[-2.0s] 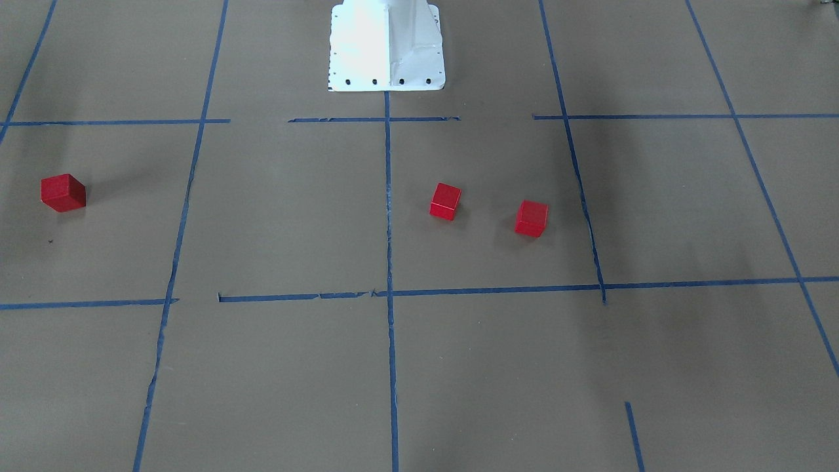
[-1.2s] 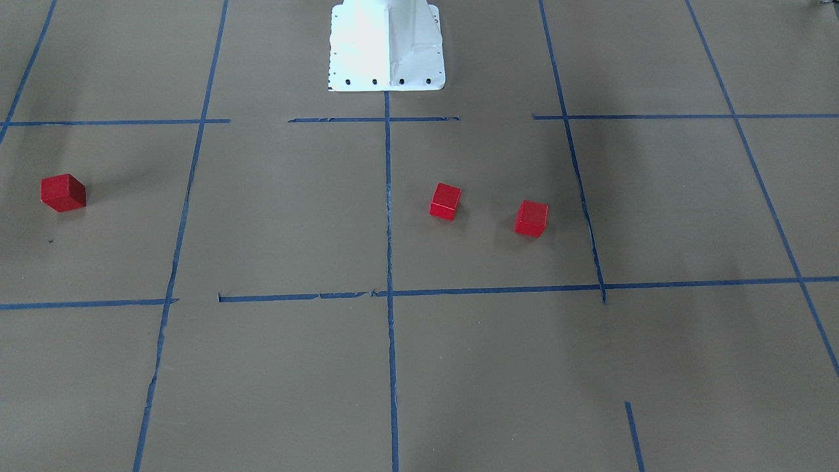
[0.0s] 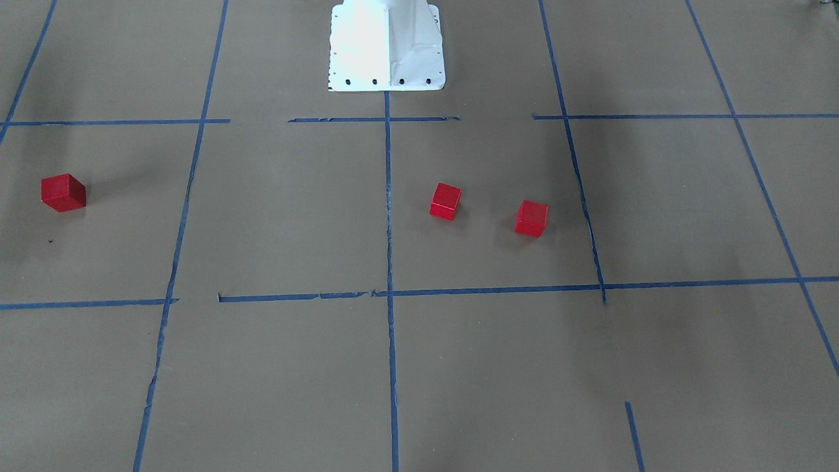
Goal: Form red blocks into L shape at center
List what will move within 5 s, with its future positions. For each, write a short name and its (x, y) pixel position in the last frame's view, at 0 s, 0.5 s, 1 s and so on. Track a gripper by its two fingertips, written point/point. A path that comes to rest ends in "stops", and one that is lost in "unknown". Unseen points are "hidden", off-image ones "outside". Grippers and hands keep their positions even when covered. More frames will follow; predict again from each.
red cube: (63, 193) (63, 193) (63, 193) (63, 193) (63, 193) (107, 192) (152, 191) (233, 188) (334, 186) (375, 186) (380, 189)
robot's right gripper: outside (16, 160)/outside (72, 167)/(23, 181) (81, 173)/(33, 186) (83, 185)/(38, 197) (87, 190)/(60, 199) (155, 188)/(127, 197) (280, 178)/(253, 186) (371, 180)/(345, 185) (389, 187)/(363, 189) (395, 192)/(369, 193)

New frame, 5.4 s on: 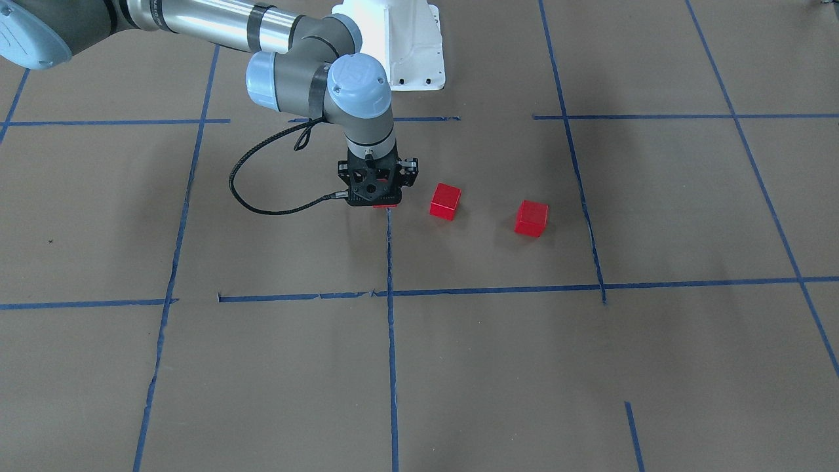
robot's left gripper: outside outside outside outside outside outside/(808, 141) (765, 182)/(719, 163) (608, 187)/(566, 166) (508, 195)/(468, 173) (477, 195)/(436, 178) (467, 207)/(425, 192)
robot's right gripper: (396, 192)/(371, 193) (397, 190)/(372, 192) (398, 190)/(373, 191) (401, 192)/(376, 193) (411, 189)/(369, 190) (395, 176)/(347, 178) (336, 154)/(287, 157) (299, 144)/(251, 147) (289, 148)/(241, 151) stops

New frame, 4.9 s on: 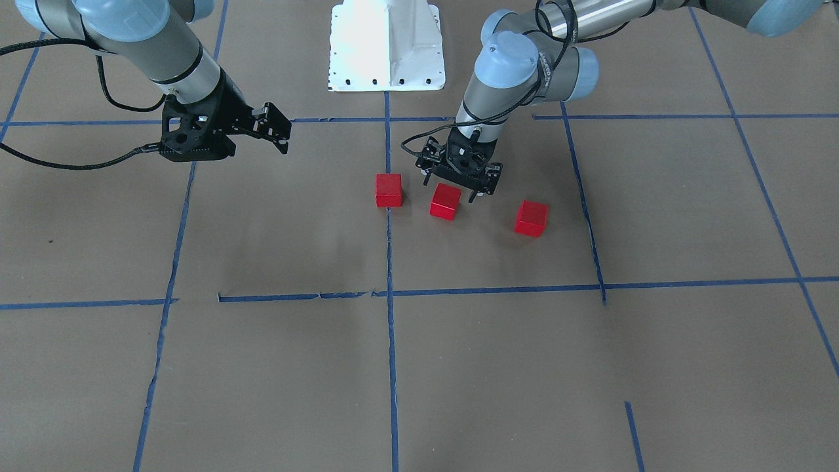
red cube: (446, 202) (446, 202) (443, 206) (441, 210) (425, 216) (402, 223) (394, 216) (391, 212) stops
robot's left gripper: (467, 203)/(426, 188) (466, 214)/(428, 201) (458, 212)/(434, 204) (460, 219)/(435, 213) (436, 223)/(409, 220) (416, 230)/(390, 228) (406, 222)/(380, 221) (404, 219)/(379, 219) stops

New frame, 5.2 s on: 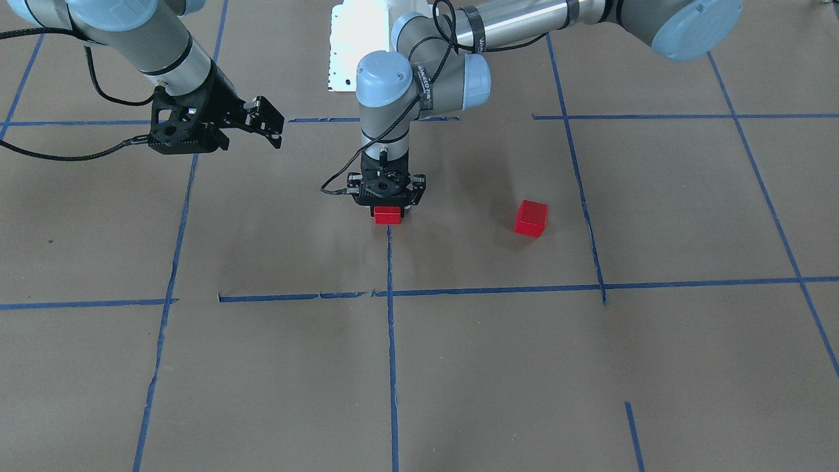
robot's left gripper: (401, 215)/(375, 215) (409, 212)/(365, 210) (419, 216)/(373, 214) (487, 227)/(438, 221) (555, 239)/(511, 230) (567, 231)/(523, 226) (562, 219)/(519, 217) (554, 219)/(514, 216) (547, 218)/(510, 213) (544, 221)/(516, 217) (550, 228)/(524, 224)
robot's right gripper: (278, 145)/(230, 146) (278, 145)/(230, 147) (272, 146)/(223, 147) (243, 140)/(195, 140) stops

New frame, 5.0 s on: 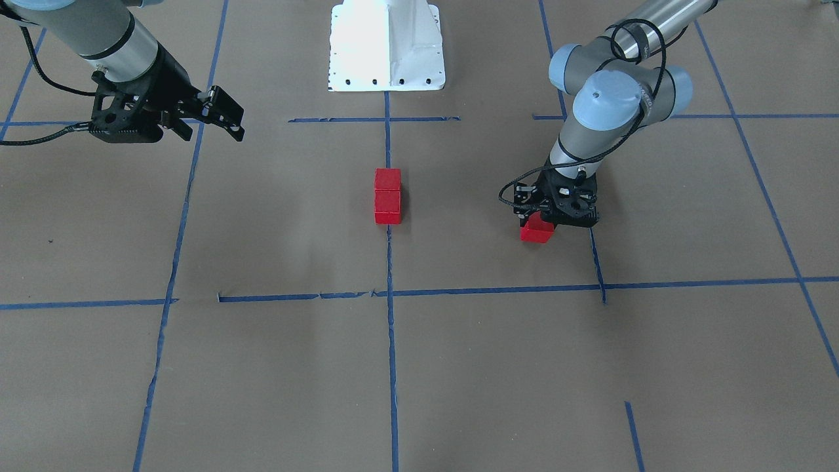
red cube: (537, 226) (501, 220) (465, 215) (440, 211) (437, 212) (433, 209) (430, 206) (426, 202) (426, 205) (424, 207) (421, 210)
robot's left gripper: (549, 228)/(523, 225) (527, 228)/(500, 230) (474, 209)/(453, 224) (444, 203)/(433, 223) (439, 202)/(434, 224) (429, 191)/(426, 213) (432, 193)/(429, 215) (428, 193)/(426, 215) (427, 194)/(425, 216) (425, 199)/(423, 221) (421, 200)/(421, 222)

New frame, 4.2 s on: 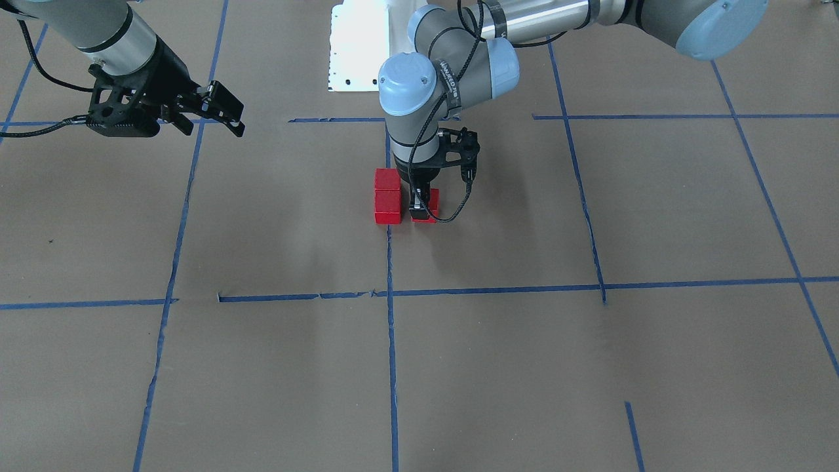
robot's left gripper: (426, 196)/(424, 218) (423, 200)/(423, 222) (421, 200)/(420, 222) (420, 201)/(419, 223) (417, 202)/(416, 224) (415, 198)/(414, 221) (414, 198)/(413, 220) (412, 194)/(411, 223) (409, 186)/(408, 225) (410, 175)/(405, 214) (461, 160)/(441, 196)
robot's right gripper: (241, 132)/(194, 131) (241, 134)/(194, 132) (241, 134)/(194, 133) (241, 134)/(194, 133) (241, 134)/(194, 133) (240, 135)/(193, 133) (241, 135)/(194, 133) (240, 133)/(193, 132) (241, 132)/(194, 131) (238, 132)/(191, 130) (204, 146)/(156, 143)

